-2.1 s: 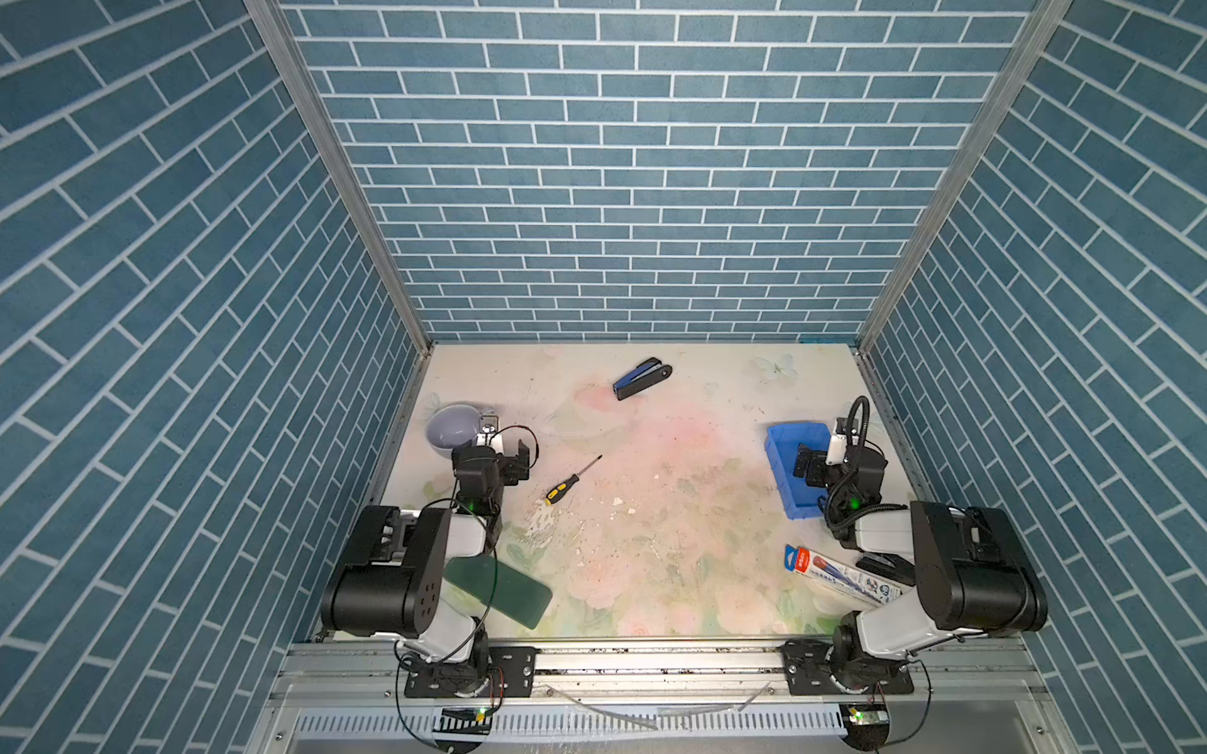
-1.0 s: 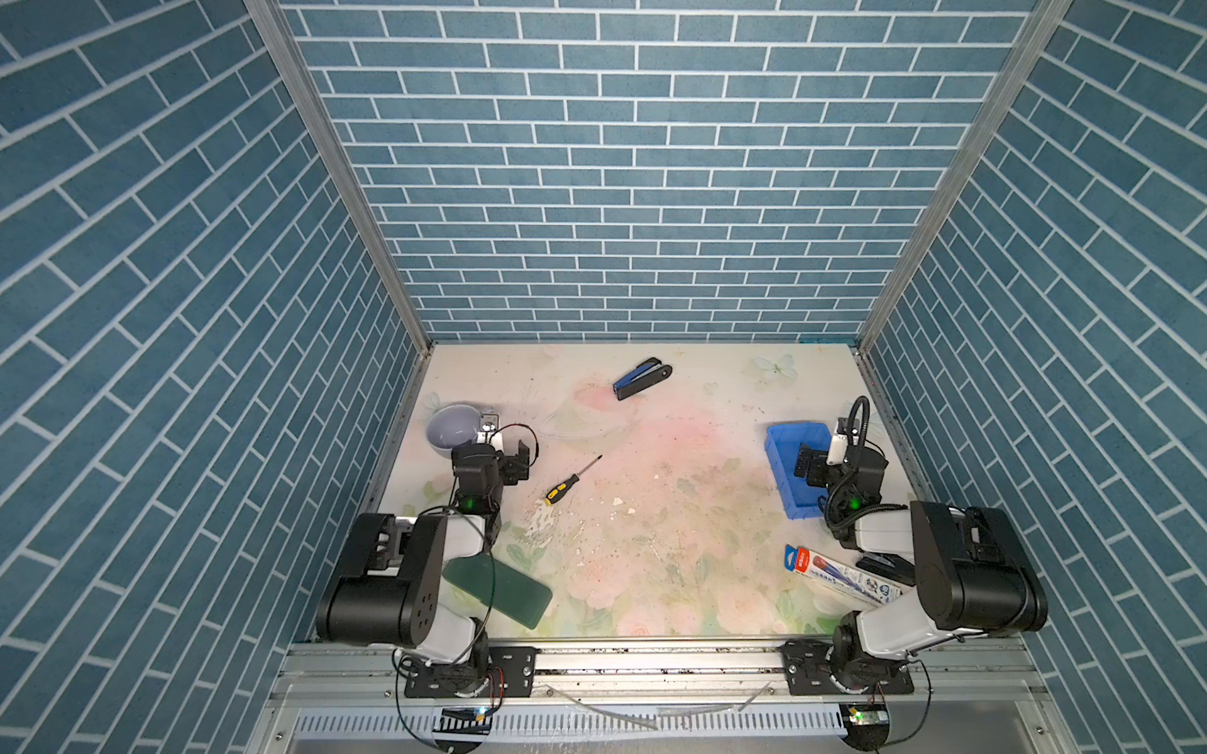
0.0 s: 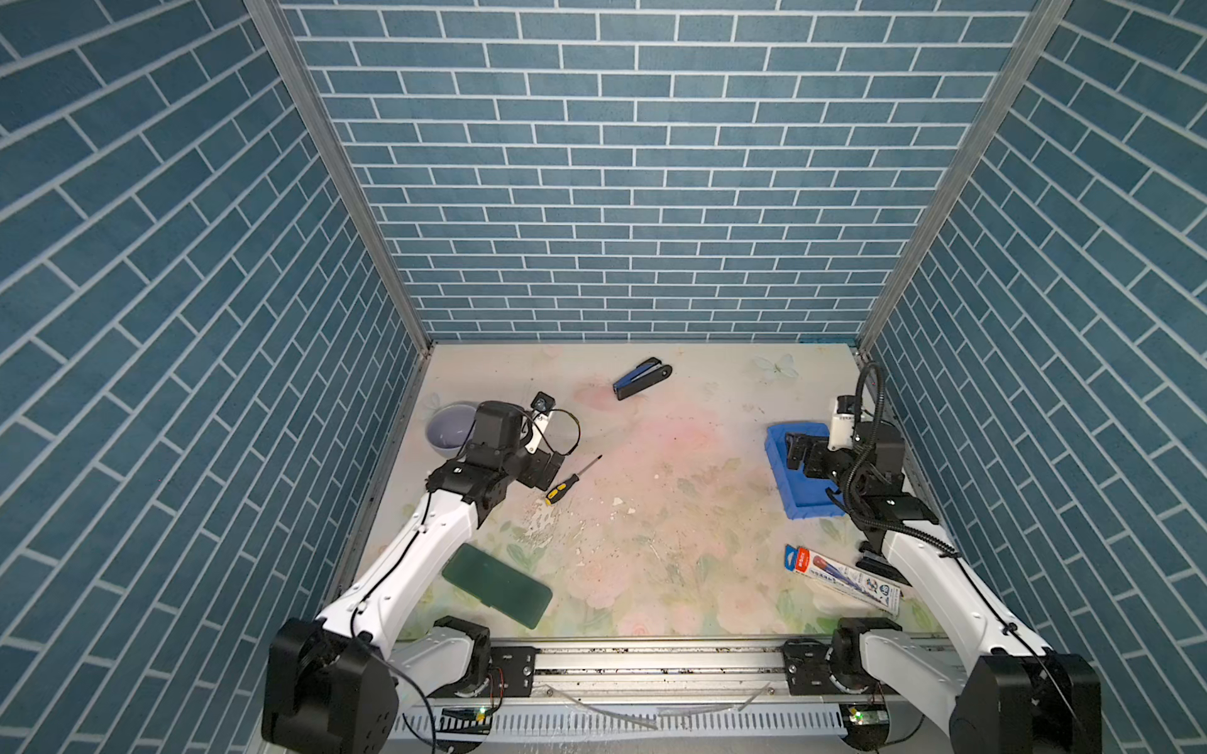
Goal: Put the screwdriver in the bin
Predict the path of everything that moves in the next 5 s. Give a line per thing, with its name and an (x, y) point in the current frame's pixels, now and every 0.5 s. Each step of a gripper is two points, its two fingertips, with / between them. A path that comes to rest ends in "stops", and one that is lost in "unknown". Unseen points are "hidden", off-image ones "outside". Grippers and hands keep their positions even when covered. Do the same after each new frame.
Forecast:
black and yellow screwdriver: (571, 481) (571, 481) (571, 481) (571, 481) (573, 479) (579, 475) (595, 438) (638, 409) (677, 410) (687, 413) (692, 417)
left gripper: (505, 452)/(549, 483) (527, 482)/(558, 511) (532, 487)/(557, 514) (539, 491)/(558, 509) (551, 493)/(562, 504) (556, 490)/(567, 502) (579, 455)/(589, 463) (625, 433)/(634, 441) (661, 434)/(671, 444) (670, 439)/(678, 449) (671, 442)/(684, 453)
right gripper: (786, 434)/(835, 428) (716, 446)/(745, 432) (682, 455)/(709, 439) (670, 458)/(698, 443) (669, 456)/(698, 441) (675, 449)/(703, 436) (700, 421)/(726, 411) (691, 404)/(714, 397) (688, 400)/(707, 394) stops

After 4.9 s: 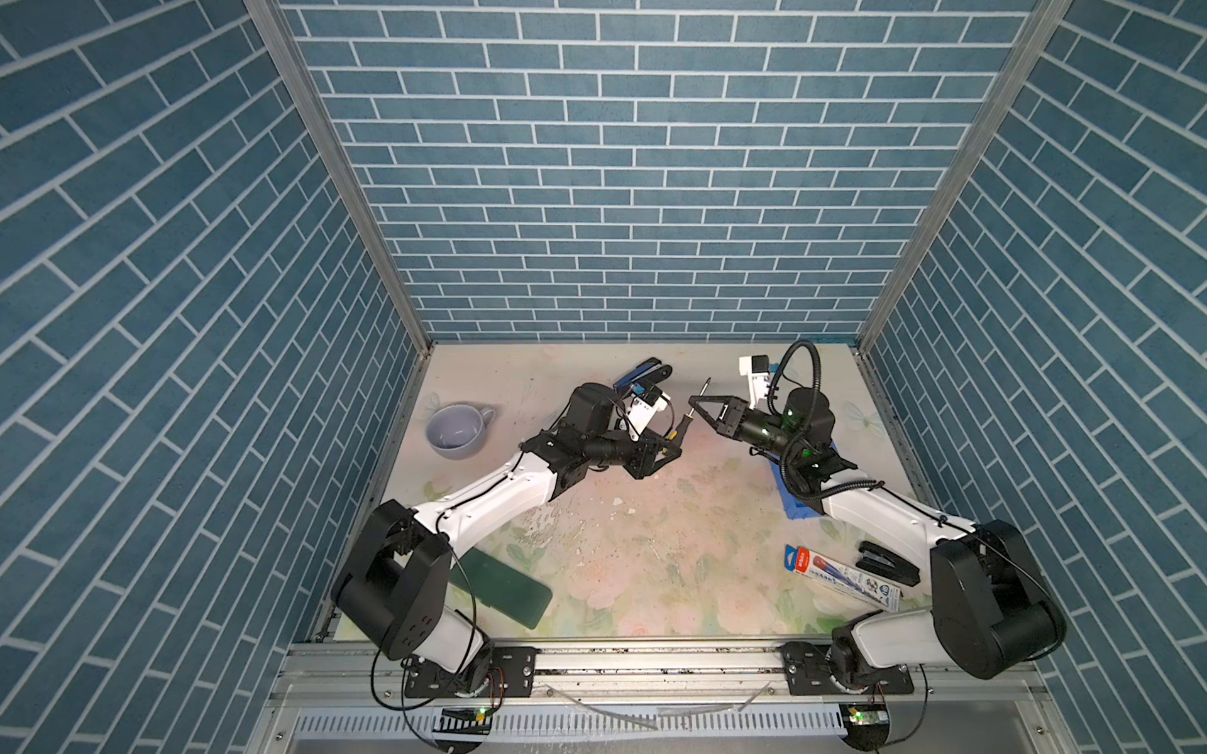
black and yellow screwdriver: (688, 415) (717, 430) (798, 466) (823, 472) (822, 473) (818, 476) stops
left gripper: (670, 441)/(681, 451) (683, 445)/(705, 467) (711, 462)/(735, 489) (717, 468)/(743, 495) (711, 471)/(737, 497) (709, 470)/(736, 496) (705, 463)/(732, 490) (636, 424)/(676, 451) (527, 421)/(581, 431) (470, 446)/(527, 447) (462, 448)/(519, 448)
right gripper: (688, 402)/(698, 398) (717, 411)/(724, 405) (792, 456)/(801, 454) (814, 466)/(823, 464) (811, 468)/(824, 464) (802, 475)/(824, 465) (800, 465)/(830, 457) (795, 426)/(842, 421) (791, 423)/(845, 422) (802, 442)/(857, 442) (801, 447)/(855, 447)

